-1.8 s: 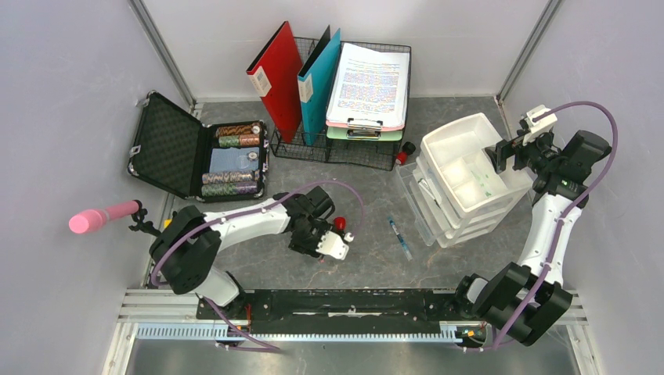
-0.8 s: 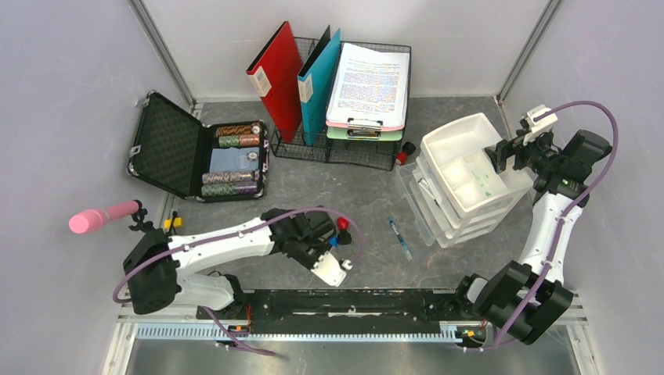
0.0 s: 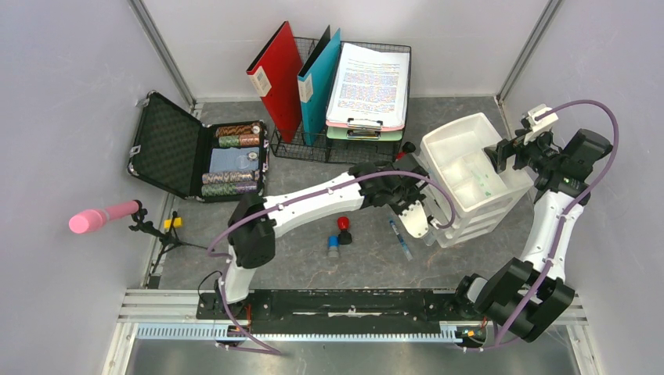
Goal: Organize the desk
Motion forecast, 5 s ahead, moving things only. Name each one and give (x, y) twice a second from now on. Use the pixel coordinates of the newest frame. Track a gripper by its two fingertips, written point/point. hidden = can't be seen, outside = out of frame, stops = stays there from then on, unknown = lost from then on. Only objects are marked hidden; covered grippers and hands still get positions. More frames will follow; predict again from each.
robot's left gripper: (405, 187)/(405, 187) (424, 179)/(414, 186) (417, 168)/(401, 191) (400, 219)/(386, 238) (400, 232)/(389, 245) (403, 237)/(391, 247) (400, 239)/(391, 244) (388, 242)/(387, 242) (384, 219)/(383, 219) (423, 193)/(421, 194) (437, 185)/(422, 196)

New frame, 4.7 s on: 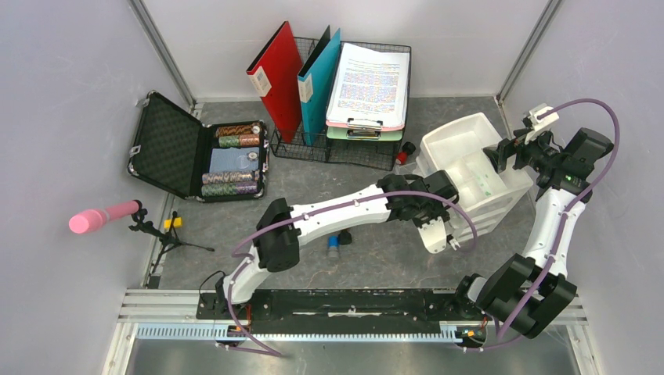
white marker with red cap: hidden hidden (413, 206) (413, 206) (413, 206) (413, 206) (419, 210) (427, 214) (434, 216) stops
blue pen: hidden hidden (427, 200) (426, 199) (426, 199) (426, 199) (433, 203) (442, 208) (449, 210) stops
white plastic drawer unit: (470, 179) (470, 179) (469, 182) (468, 182) (468, 182) (468, 182) (476, 187) (487, 192) (496, 196) stops
clear plastic drawer: (421, 204) (421, 204) (420, 204) (418, 204) (418, 204) (418, 204) (424, 207) (432, 212) (439, 214) stops
robot's left gripper: (430, 193)/(421, 198) (428, 177)/(408, 198) (365, 182)/(362, 213) (345, 177)/(352, 208) (331, 171)/(340, 202) (328, 172)/(337, 203) (328, 172)/(337, 203) (327, 172)/(337, 203) (327, 174)/(337, 204) (323, 178)/(333, 208) (316, 176)/(328, 205)
robot's right gripper: (482, 151)/(509, 135) (483, 151)/(510, 135) (482, 154)/(509, 139) (472, 131)/(502, 110) (401, 138)/(419, 112) (413, 142)/(424, 122) (424, 153)/(431, 135) (438, 160)/(445, 143) (431, 161)/(443, 140) (413, 151)/(427, 133) (409, 195)/(414, 176)

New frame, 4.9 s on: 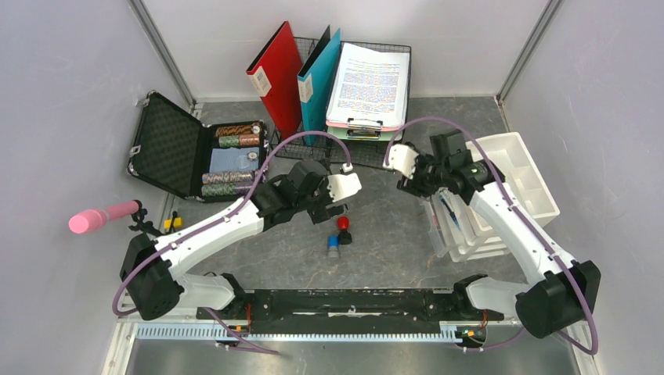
white plastic drawer unit: (497, 196) (497, 196) (497, 196) (497, 196) (498, 196) (499, 196) (499, 196) (499, 196) (500, 196) (506, 201) (509, 204)
clear plastic drawer: (440, 214) (443, 214) (452, 214) (453, 214) (454, 214) (454, 213) (454, 212) (454, 212) (454, 213) (459, 218) (462, 220)
red and black stamp: hidden (405, 153) (405, 153) (405, 153) (405, 153) (405, 153) (405, 153) (405, 153) (405, 153) (406, 166) (410, 182)
robot's left gripper: (317, 177)/(329, 206) (306, 174)/(320, 202) (304, 176)/(318, 204) (304, 176)/(318, 203) (304, 176)/(318, 203) (303, 174)/(317, 202) (301, 173)/(316, 201) (301, 174)/(316, 201) (299, 173)/(314, 200) stops
robot's right gripper: (409, 188)/(415, 169) (421, 216)/(423, 198) (442, 214)/(443, 195) (442, 211)/(443, 192) (432, 206)/(435, 185) (421, 169)/(435, 155) (423, 138)/(442, 130) (421, 133)/(441, 129) (410, 134)/(426, 133) (409, 152)/(423, 151) (406, 171)/(419, 168)

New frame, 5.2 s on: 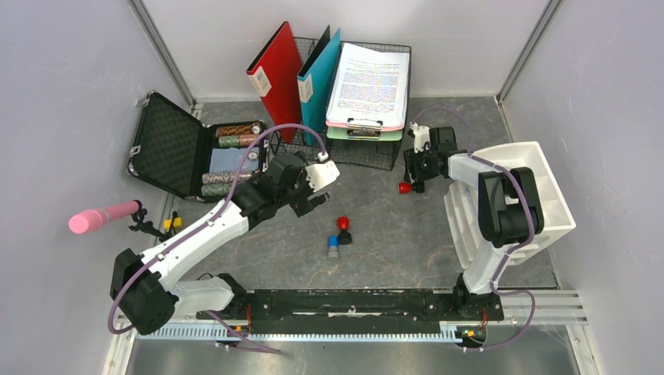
red and black stamp: (412, 187) (413, 214) (409, 241) (405, 255) hidden hidden hidden hidden (361, 215) (361, 212) (362, 209)
red and black stamp: (343, 230) (343, 230) (343, 230) (343, 230) (342, 230) (338, 231) (332, 231) (318, 230) (305, 228) (293, 225) (281, 222)
blue and grey stamp: (333, 247) (333, 247) (333, 247) (333, 247) (331, 247) (327, 247) (319, 248) (303, 246) (287, 245) (275, 238) (262, 230)
robot's left gripper: (295, 171)/(311, 198) (293, 173)/(309, 199) (295, 173)/(310, 200) (293, 176)/(309, 202) (284, 174)/(301, 199) (262, 167)/(284, 189) (259, 167)/(282, 189) (282, 175)/(300, 199) (336, 179)/(349, 204) (344, 185)/(356, 208) (348, 186)/(361, 208)
robot's right gripper: (406, 178)/(417, 174) (407, 181)/(420, 170) (414, 218)/(418, 197) (400, 264)/(397, 242) (391, 257)/(389, 246) (354, 235)/(352, 224) (352, 234)/(350, 217) (375, 203)/(378, 182) (470, 143)/(498, 126) (533, 155)/(563, 149) (526, 161)/(534, 159)

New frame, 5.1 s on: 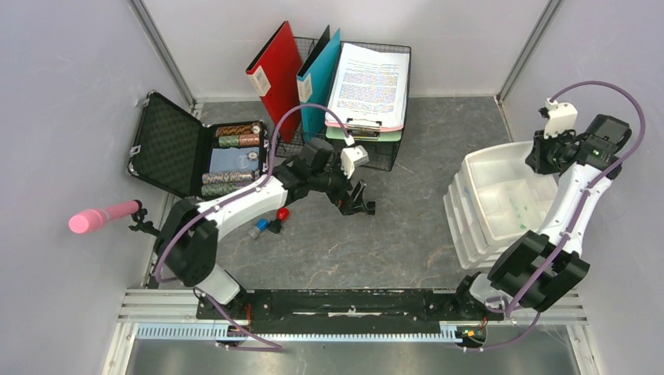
white plastic drawer unit: (507, 204) (495, 204) (485, 198) (479, 195) stops
clear plastic drawer: (462, 221) (451, 223) (442, 217) (437, 214) stops
second clear plastic drawer: (454, 231) (445, 233) (436, 227) (431, 225) (431, 225) (429, 224) (421, 222) (417, 222) stops
red and black stamp: (362, 208) (362, 206) hidden hidden (361, 196) (362, 193) (362, 185) (361, 178) (360, 173) hidden hidden
red and black stamp: (278, 221) (267, 216) hidden (257, 208) (257, 208) (257, 208) hidden hidden hidden hidden hidden
blue and grey stamp: (258, 228) hidden (242, 207) (242, 207) (242, 207) (242, 207) (242, 207) hidden hidden hidden hidden
robot's left gripper: (353, 190)/(367, 210) (382, 203)/(398, 216) (402, 218)/(419, 217) (421, 224)/(431, 219) (433, 224)/(437, 217) (432, 226)/(435, 218) (418, 228)/(421, 221) (404, 232)/(408, 227) (383, 219)/(390, 220) (354, 179)/(369, 199) (349, 164)/(359, 186)
robot's right gripper: (527, 159)/(530, 158) (513, 153)/(515, 152) (497, 141)/(499, 141) (493, 139)/(495, 139) (492, 139)/(494, 139) (493, 139)/(494, 139) (495, 138)/(497, 137) (496, 138)/(497, 138) (495, 138)/(497, 138) stops

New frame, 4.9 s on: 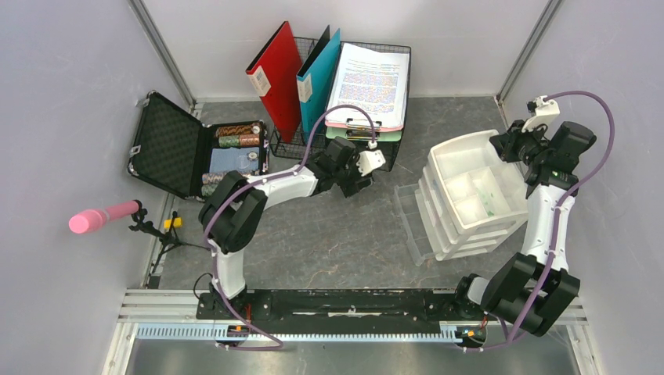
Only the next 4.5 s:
robot's left gripper: (349, 164)/(359, 186) (351, 168)/(357, 184) (349, 176)/(353, 185) (341, 198)/(343, 208) (389, 194)/(388, 205) (409, 209)/(404, 218) (392, 188)/(382, 217) (282, 177)/(297, 202) (249, 201)/(266, 218) (254, 209)/(266, 221)
robot's right gripper: (490, 139)/(492, 139) (490, 139)/(491, 139) (485, 141)/(486, 141) (466, 148)/(491, 135) stops

